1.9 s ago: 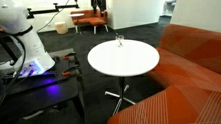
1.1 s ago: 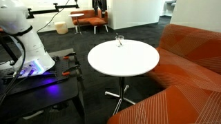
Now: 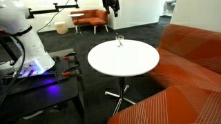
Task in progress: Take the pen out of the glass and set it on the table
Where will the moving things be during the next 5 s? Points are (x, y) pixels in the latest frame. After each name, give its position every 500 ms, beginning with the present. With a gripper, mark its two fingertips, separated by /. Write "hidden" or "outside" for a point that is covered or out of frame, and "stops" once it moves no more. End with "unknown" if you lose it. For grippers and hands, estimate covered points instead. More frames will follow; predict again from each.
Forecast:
gripper: (117, 16)/(109, 14) (116, 13)/(107, 10) (114, 11)/(103, 8) (115, 12)/(104, 9) (115, 14)/(104, 13) (117, 15)/(106, 15) (122, 18)/(112, 19) (121, 19)/(111, 21) (118, 19)/(109, 20) (119, 21)/(110, 22) (120, 25)/(111, 26)

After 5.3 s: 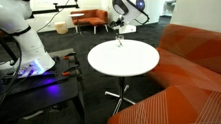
gripper: (120, 27)/(112, 28) (122, 28)/(114, 30) (120, 29)/(114, 30) (120, 32)/(114, 33) (121, 34)/(116, 35) (121, 35)/(117, 35) (121, 37)/(117, 37) (121, 37)/(117, 38) stops

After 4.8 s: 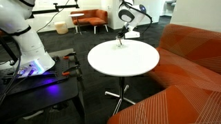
orange and black pen: (119, 39) (120, 39) (120, 39) (119, 39) (119, 39) (120, 39) (120, 39) (120, 39) (120, 39) (120, 38) (120, 34)

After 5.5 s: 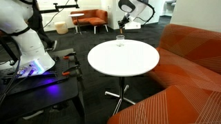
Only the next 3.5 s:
orange and black pen: (121, 30) (120, 25) (119, 27) (120, 33) (121, 39) (120, 46) (121, 53) (122, 53)
gripper: (121, 28)/(120, 28) (120, 22)/(119, 22) (119, 24)/(118, 24) (121, 31)/(120, 31) (123, 36)/(121, 36) (123, 43)/(121, 42) (126, 43)/(119, 39) (127, 39)/(119, 34)

